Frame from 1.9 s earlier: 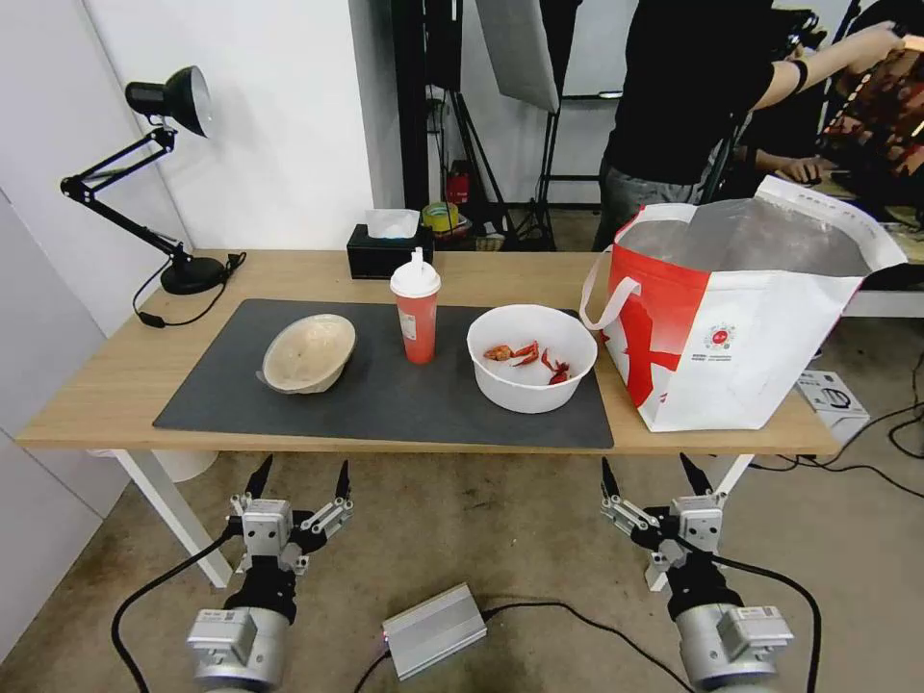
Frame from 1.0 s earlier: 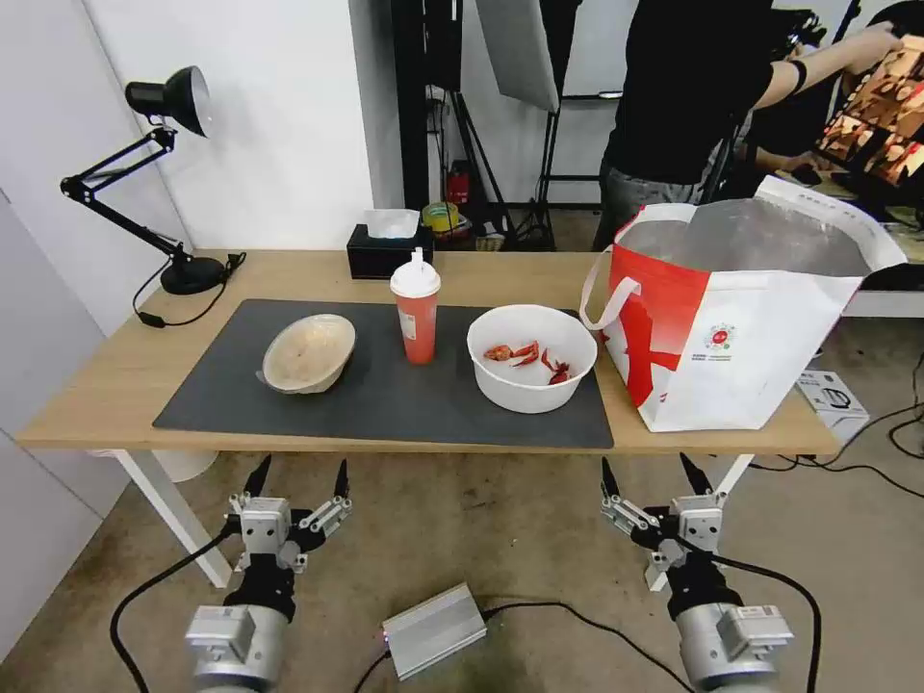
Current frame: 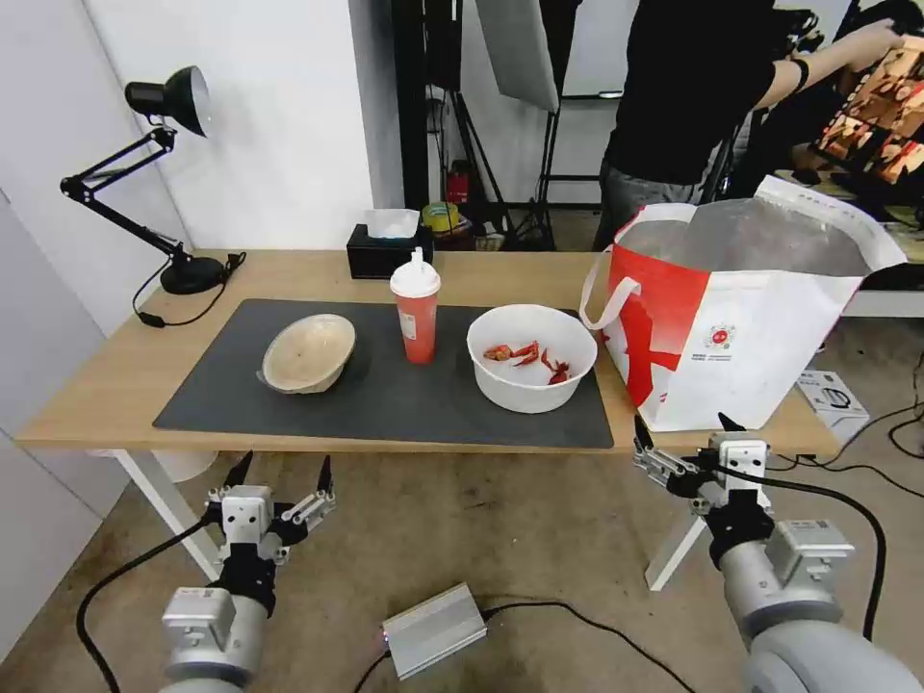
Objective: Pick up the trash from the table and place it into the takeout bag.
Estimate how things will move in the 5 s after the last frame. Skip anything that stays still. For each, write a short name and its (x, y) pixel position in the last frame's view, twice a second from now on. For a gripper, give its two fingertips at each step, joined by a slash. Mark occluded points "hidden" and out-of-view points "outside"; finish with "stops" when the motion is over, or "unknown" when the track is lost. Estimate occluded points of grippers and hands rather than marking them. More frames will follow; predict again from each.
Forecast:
robot's left gripper: (249, 458)/(329, 460) (252, 468)/(332, 472) (245, 466)/(326, 468) (237, 468)/(319, 467) (229, 469)/(313, 466) (226, 470)/(310, 466) stops
robot's right gripper: (723, 417)/(638, 419) (717, 400)/(632, 405) (656, 345)/(579, 364) (590, 301)/(526, 339) (559, 295)/(512, 343) (553, 310)/(516, 359) (545, 321)/(512, 368) (512, 328)/(482, 370) (512, 337)/(477, 375) (510, 346)/(473, 382) (512, 353)/(475, 386)

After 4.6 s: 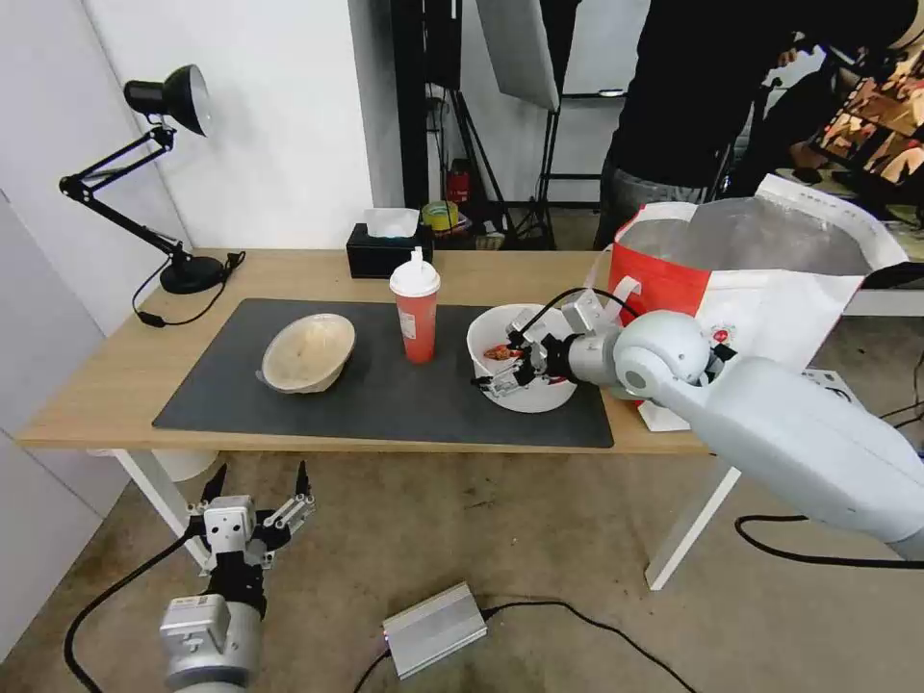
robot's right gripper: (509, 347)/(473, 383) (512, 354)/(476, 387) (516, 355)/(479, 388) (519, 356)/(482, 388) (516, 355)/(479, 388) (507, 360)/(477, 386) (495, 366)/(479, 380) (482, 374)/(482, 374) (478, 380)/(478, 380) (478, 378)/(477, 378) (472, 374)/(472, 374)

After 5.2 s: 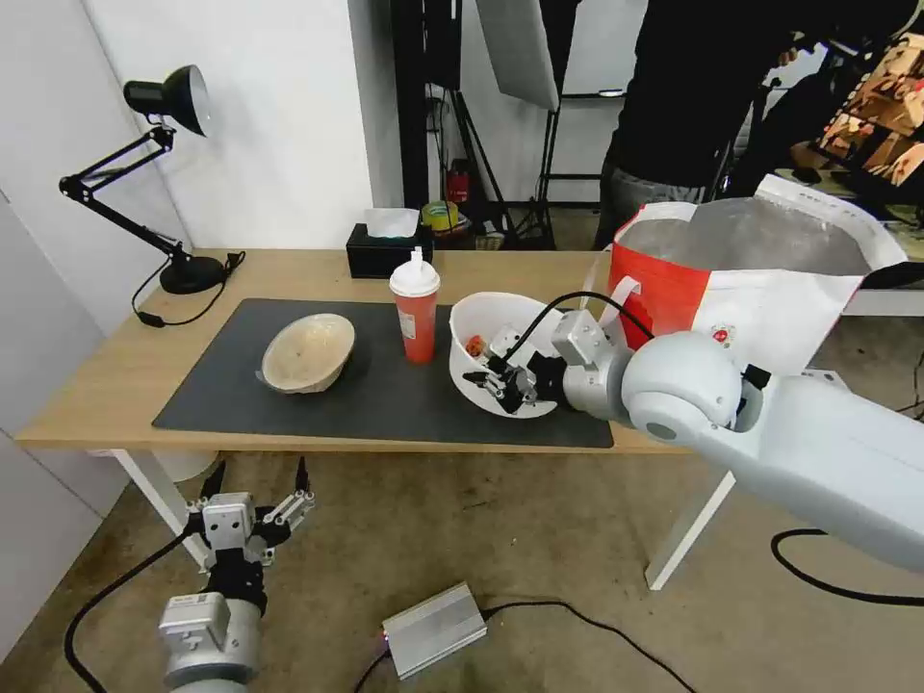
white plastic bowl with food scraps: (517, 354) (510, 329) (504, 304) (517, 270) (561, 222) (611, 175) (667, 165) (709, 172) (729, 188) (744, 207) (751, 221)
robot's right gripper: (466, 377)/(466, 377) (446, 378)/(446, 378) (442, 350)/(442, 350) (461, 309)/(461, 309) (510, 243)/(510, 243) (565, 192)/(565, 192) (615, 184)/(614, 185) (655, 192)/(655, 192) (683, 212)/(682, 212) (696, 233)/(696, 233) (695, 242)/(695, 242)

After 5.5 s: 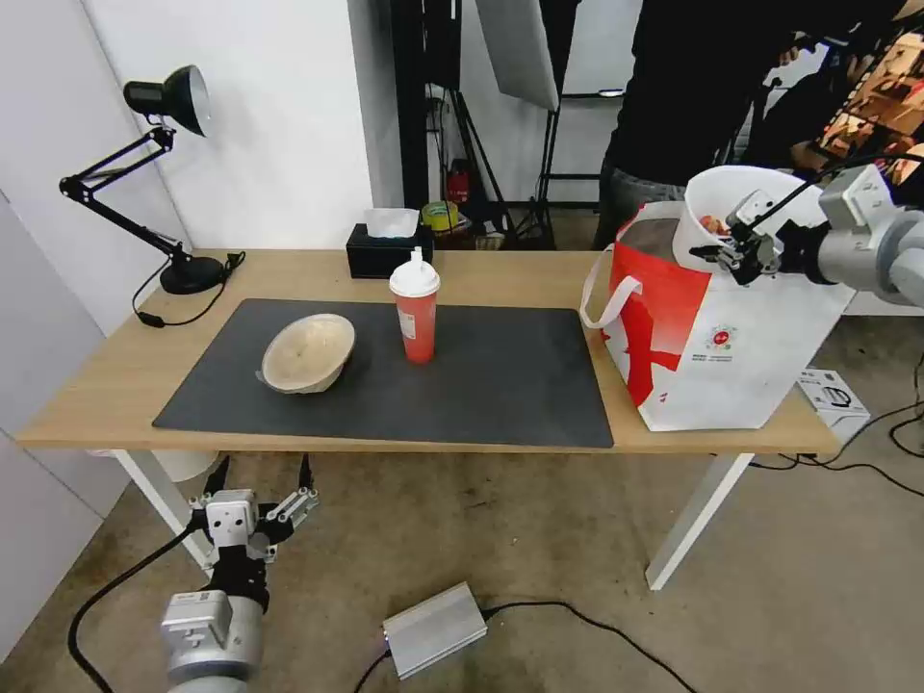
robot's right gripper: (694, 251)/(694, 251) (700, 241)/(685, 257) (709, 228)/(676, 263) (687, 189)/(649, 222) (635, 142)/(581, 181) (694, 103)/(619, 142) (731, 164)/(647, 201) (743, 274)/(651, 300) (732, 367)/(645, 381) (718, 416)/(636, 422) (689, 431)/(614, 445)

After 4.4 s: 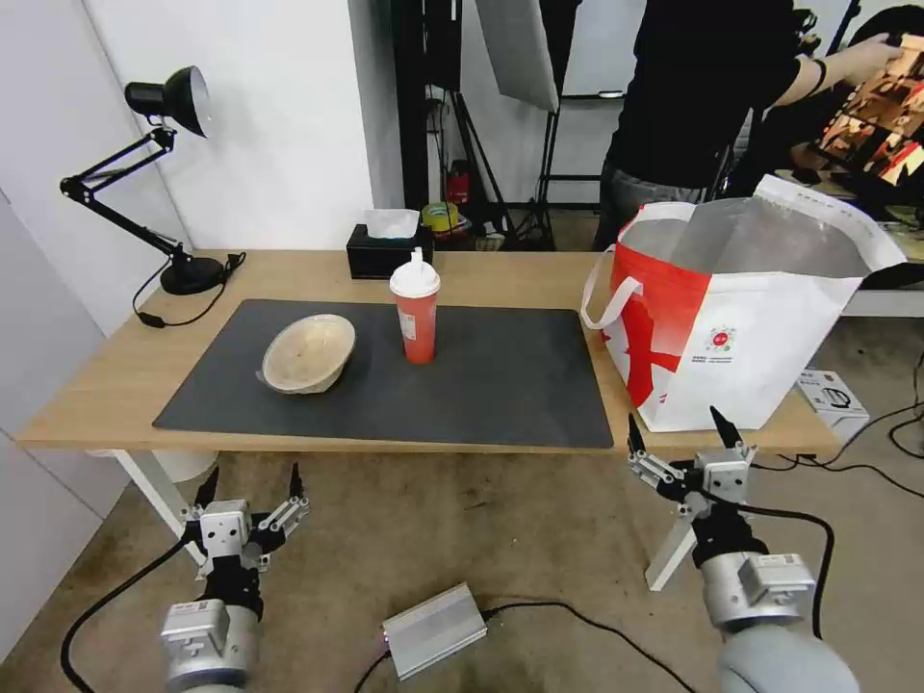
robot's right gripper: (715, 411)/(632, 417) (695, 430)/(619, 442) (688, 438)/(613, 451) (702, 452)/(626, 459) (703, 465)/(628, 468) (697, 459)/(622, 463) (659, 390)/(587, 404) (579, 332)/(520, 359) (516, 328)/(464, 353) (476, 313)/(425, 335) (462, 316)/(412, 337)

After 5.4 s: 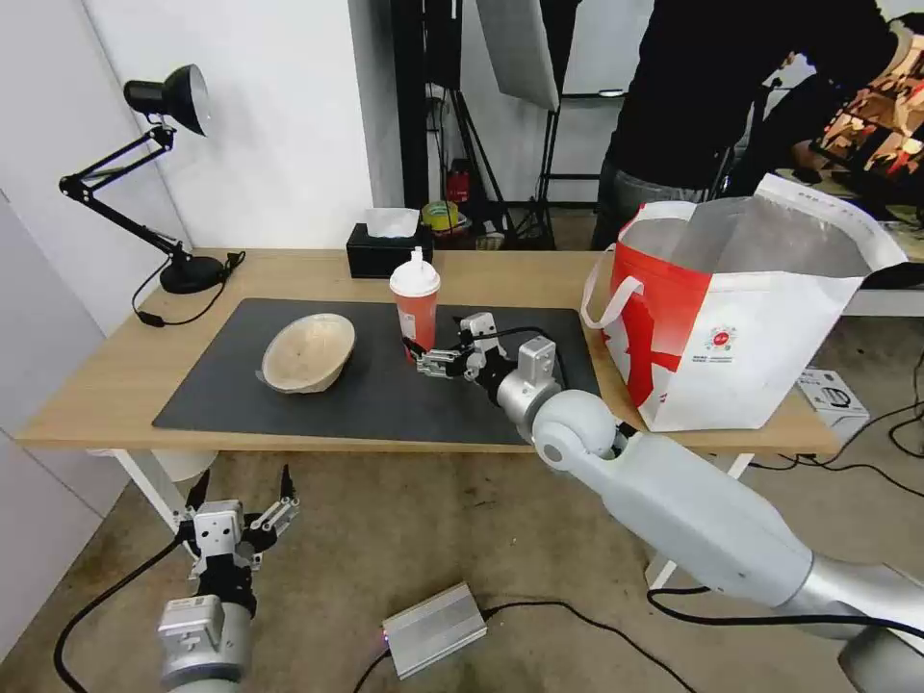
robot's right gripper: (455, 319)/(405, 341) (453, 319)/(404, 339) (469, 313)/(421, 329) (461, 313)/(413, 328) (464, 317)/(417, 332) (460, 318)/(414, 333) stops

